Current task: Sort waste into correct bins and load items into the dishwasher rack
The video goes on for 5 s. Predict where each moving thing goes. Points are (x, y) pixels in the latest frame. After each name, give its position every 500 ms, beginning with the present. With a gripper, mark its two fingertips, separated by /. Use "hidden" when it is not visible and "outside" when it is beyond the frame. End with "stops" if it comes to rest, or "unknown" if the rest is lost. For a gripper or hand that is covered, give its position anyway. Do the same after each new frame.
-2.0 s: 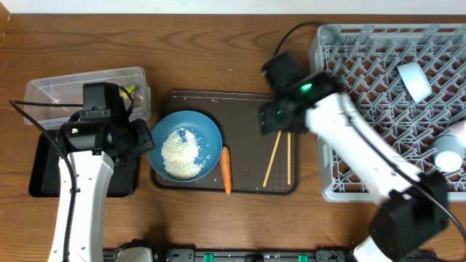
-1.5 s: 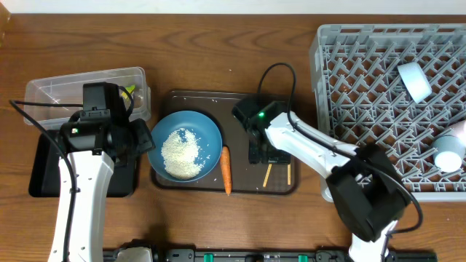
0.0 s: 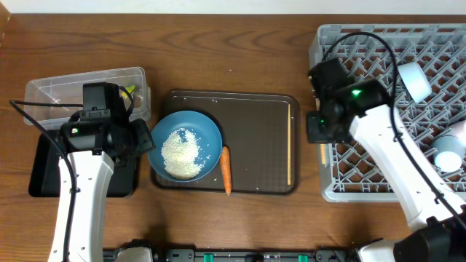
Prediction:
wooden chopstick: (320, 122) (335, 131) (335, 139) stops
wooden chopstick: (289, 144) (289, 144) (289, 144) (289, 144) (286, 144) (300, 135) (336, 112) (349, 119) (340, 127) (335, 133) (334, 135)
robot's left gripper: (132, 147)/(150, 139) (132, 146)/(150, 139) (132, 146)/(150, 139) (132, 146)/(150, 139) (132, 146)/(150, 139) (132, 147)/(150, 139) (132, 146)/(150, 139) (132, 146)/(150, 139) (133, 146)/(150, 139) (169, 128)/(188, 125) (209, 133)/(227, 132)
robot's right gripper: (322, 135)/(322, 135) (338, 144)/(338, 144) (327, 121)/(340, 121) (282, 130)/(294, 129) (285, 148)/(291, 148) (289, 147)/(289, 147) (334, 114)/(334, 114) (350, 127)/(350, 127) (336, 131)/(347, 131) (339, 139)/(359, 140) (333, 158)/(352, 159)

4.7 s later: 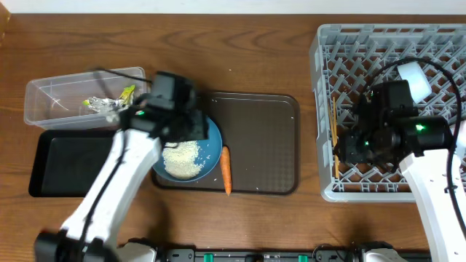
blue plate: (185, 146) (185, 146) (184, 145) (183, 144) (180, 145) (176, 146) (173, 147) (170, 145) (162, 147) (144, 147) (118, 143)
white rice: (181, 154) (181, 154) (180, 153) (178, 151) (175, 151) (172, 153) (170, 154) (167, 152) (159, 152) (144, 154) (123, 155)
orange carrot: (226, 170) (226, 170) (225, 170) (223, 170) (221, 171) (217, 171) (215, 172) (211, 172) (203, 174) (200, 176) (199, 176)
brown serving tray: (226, 142) (226, 142) (225, 142) (224, 142) (222, 143) (218, 144) (216, 144) (213, 144) (205, 145) (202, 146) (202, 146)
clear plastic bin: (87, 98) (87, 98) (87, 98) (87, 98) (87, 98) (86, 98) (85, 98) (82, 98) (75, 98) stops
shallow black bin: (84, 163) (84, 163) (84, 163) (84, 163) (84, 163) (84, 163) (84, 163) (81, 163) (74, 164) (70, 164) (69, 164)
robot's left gripper: (193, 128)/(211, 127) (209, 138)/(226, 136) (215, 139)/(221, 138) (219, 140)/(220, 140) (211, 146)/(212, 146) (209, 145)/(210, 145) (207, 144)/(214, 143) (204, 144)/(206, 144) (195, 149)/(196, 149) (191, 147)/(192, 147) (154, 129)/(155, 129)
robot's right gripper: (336, 150)/(356, 151) (332, 162)/(351, 162) stops

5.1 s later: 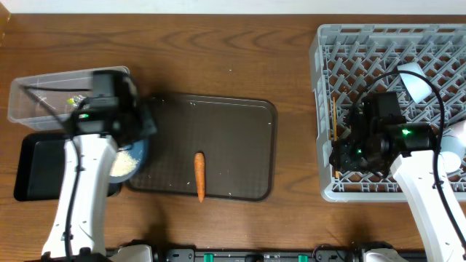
blue plate: (110, 143) (89, 140) (87, 135) (78, 133) (85, 127) (162, 121) (222, 131) (232, 134) (240, 136) stops
white rice: (117, 155) (95, 155) (98, 167) (98, 167) (98, 163) (96, 162) (96, 162) (96, 162) (96, 162) hidden (96, 162)
robot's left gripper: (145, 125)/(146, 125) (106, 115)/(107, 115) (83, 116)/(83, 116) (60, 117)/(60, 117) (74, 112)/(73, 112) (181, 113)/(181, 113) (254, 133)/(254, 133) (271, 140)/(284, 143) (212, 131)/(232, 130) (137, 149)/(163, 136) (136, 150)/(163, 136)
robot's right gripper: (332, 159)/(352, 159) (332, 159)/(352, 160) (332, 159)/(352, 160) (332, 160)/(352, 160) (332, 160)/(352, 160) (332, 160)/(352, 160) (332, 160)/(352, 161) (332, 159)/(352, 160) (330, 149)/(351, 150) (281, 123)/(299, 119) (270, 128)/(281, 127)

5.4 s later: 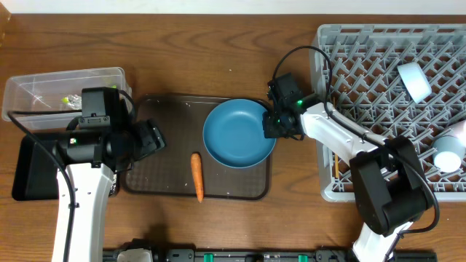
blue plate: (239, 133) (256, 127) (320, 98) (384, 70) (416, 55) (401, 61) (378, 65) (366, 68) stops
robot's right gripper: (272, 129)/(272, 129) (292, 120)/(292, 120) (378, 81)/(378, 81) (449, 51)/(449, 51) (434, 61)/(434, 61) (417, 61)/(417, 61) (383, 69)/(404, 65) (360, 81)/(385, 75) (325, 98)/(355, 90) (296, 117)/(296, 117) (269, 144)/(269, 144)

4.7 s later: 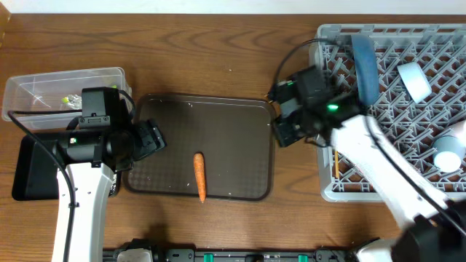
orange carrot: (199, 177) (199, 177) (209, 178) (215, 176) (216, 176) (216, 176) (215, 177) (213, 179) (158, 157) (98, 158) (85, 165)
brown serving tray: (201, 147) (201, 147) (217, 146) (223, 144) stops
robot's left gripper: (136, 150)/(163, 136) (136, 150)/(163, 136) (136, 150)/(163, 137) (137, 155)/(163, 141) (160, 165)/(187, 155) (194, 172)/(224, 164) (206, 173)/(226, 167) (209, 171)/(218, 169) (154, 143)/(161, 138) (74, 154)/(79, 146) (74, 171)/(82, 155)
robot's right gripper: (275, 130)/(275, 130) (270, 149)/(270, 149) (285, 146)/(285, 146) (292, 142)/(292, 142) (280, 118)/(302, 115) (318, 111)/(346, 111) (321, 114)/(348, 114) (322, 115)/(348, 115) (323, 117)/(348, 117) stops

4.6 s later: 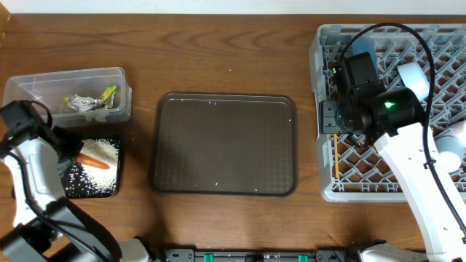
orange carrot: (86, 160) (85, 166) (85, 171) stops
robot's left gripper: (69, 158)/(74, 149) (74, 172)/(83, 154) (95, 136)/(109, 119) (164, 163)/(195, 161) (142, 158)/(176, 155) (125, 175)/(167, 177) stops
robot's right gripper: (323, 118)/(348, 118) (324, 119)/(349, 119) (315, 116)/(348, 116) (327, 107)/(357, 112) (348, 138)/(381, 146) (359, 161)/(403, 167) (354, 185)/(396, 191) (354, 185)/(397, 191) (357, 149)/(400, 151) (343, 148)/(383, 148) (343, 149)/(383, 148)

